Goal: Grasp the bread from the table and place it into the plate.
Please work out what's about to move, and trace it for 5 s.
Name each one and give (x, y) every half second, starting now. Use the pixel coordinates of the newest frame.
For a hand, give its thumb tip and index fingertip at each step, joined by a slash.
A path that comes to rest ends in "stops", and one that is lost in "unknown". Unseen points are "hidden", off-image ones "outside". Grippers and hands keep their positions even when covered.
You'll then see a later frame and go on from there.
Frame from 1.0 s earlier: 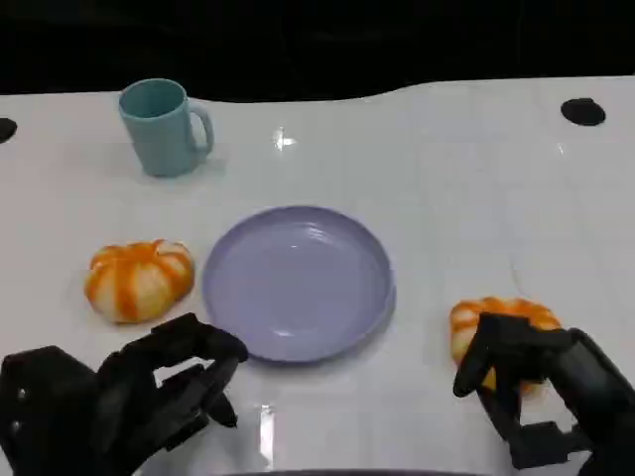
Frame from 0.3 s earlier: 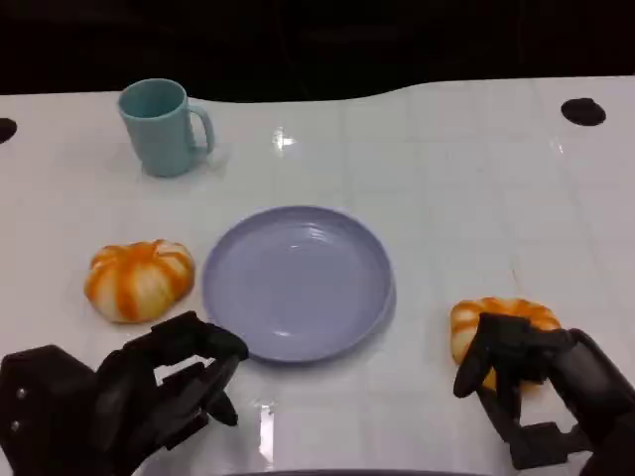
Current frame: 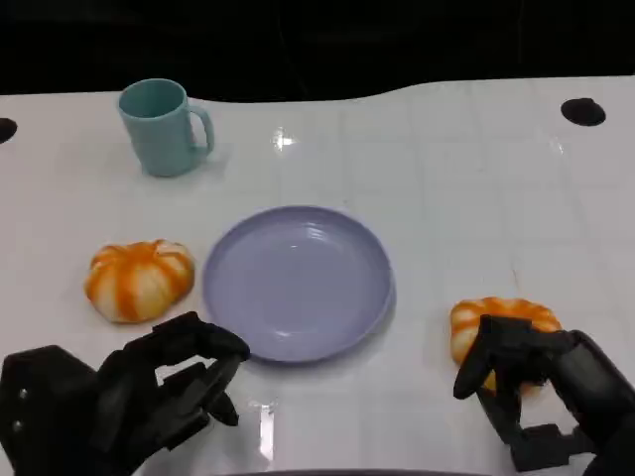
orange-striped bread bun: (506, 345) (506, 345) (506, 345) (506, 345) (504, 342) (496, 327) (486, 312) (441, 284) (374, 249) (336, 266) (299, 283)
left black robot hand: (236, 360)/(247, 355) (236, 360)/(247, 355) (237, 361)/(248, 357) (240, 362)/(250, 357) (241, 361)/(252, 357) (243, 361)/(254, 357) (245, 361)/(256, 357) (245, 362)/(256, 358) (244, 363)/(255, 359) (247, 363)/(258, 358) (249, 363)/(261, 358)
right black robot hand: (478, 388)/(459, 397) (468, 407)/(432, 334) (500, 418)/(446, 300) (502, 412)/(445, 307) (501, 395)/(455, 309) (485, 366)/(450, 303) (473, 348)/(448, 297) (430, 325)/(409, 276) (364, 293)/(345, 243) (339, 296)/(310, 237) (314, 298)/(275, 230)

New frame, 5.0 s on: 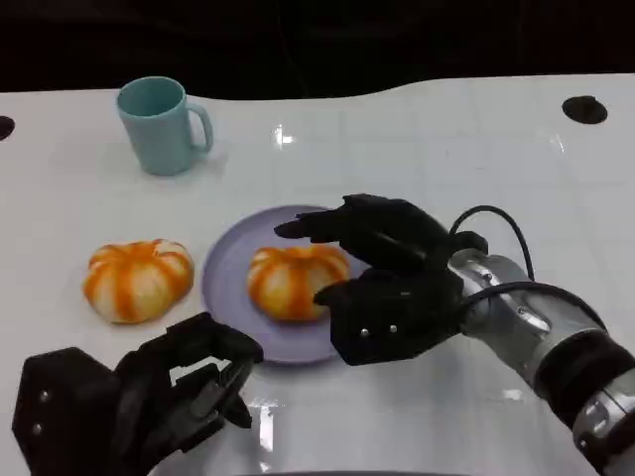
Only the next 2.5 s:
left black robot hand: (249, 363)/(261, 358) (252, 367)/(263, 362) (252, 368)/(263, 364) (248, 367)/(259, 363) (243, 369)/(255, 365) (239, 373)/(251, 369)
right black robot hand: (314, 298)/(275, 230) (345, 320)/(305, 239) (402, 342)/(362, 283) (467, 369)/(443, 373) (483, 385)/(459, 390) (486, 390)/(463, 395)

